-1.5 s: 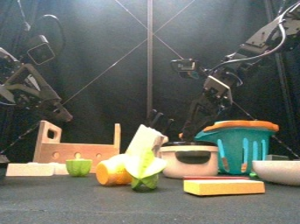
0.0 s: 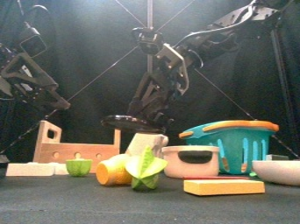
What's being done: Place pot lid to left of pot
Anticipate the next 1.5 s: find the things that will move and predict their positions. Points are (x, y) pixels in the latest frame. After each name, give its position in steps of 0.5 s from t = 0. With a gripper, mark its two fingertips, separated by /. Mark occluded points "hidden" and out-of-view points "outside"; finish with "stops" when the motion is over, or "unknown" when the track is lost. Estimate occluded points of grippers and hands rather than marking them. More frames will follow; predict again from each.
black pot lid: (133, 124) (126, 153) (123, 167) (121, 171)
right gripper: (130, 117)/(139, 120) (123, 147)/(130, 149) (118, 159)/(126, 162) (115, 162)/(124, 165)

